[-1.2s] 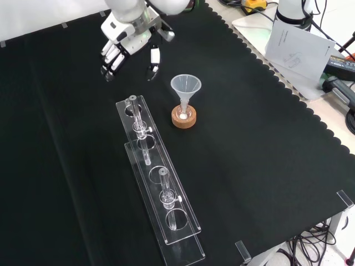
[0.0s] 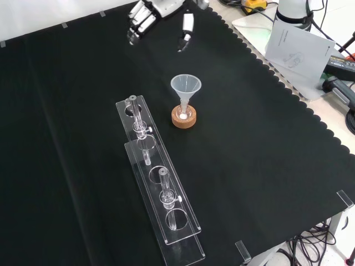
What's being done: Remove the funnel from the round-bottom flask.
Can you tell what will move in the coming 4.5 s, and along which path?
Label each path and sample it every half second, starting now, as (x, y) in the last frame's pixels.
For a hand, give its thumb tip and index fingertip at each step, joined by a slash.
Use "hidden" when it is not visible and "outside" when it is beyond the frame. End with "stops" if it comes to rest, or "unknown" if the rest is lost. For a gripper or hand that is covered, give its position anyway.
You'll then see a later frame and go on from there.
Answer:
white robot hand: (179, 51)/(133, 44) (200, 58)/(151, 52) (216, 65)/(166, 60) (218, 74)/(168, 69) (220, 83)/(170, 78) (218, 89)/(170, 85) (214, 92)/(167, 90) (208, 93)/(166, 92) (204, 93)/(165, 93) (205, 93)/(166, 92)

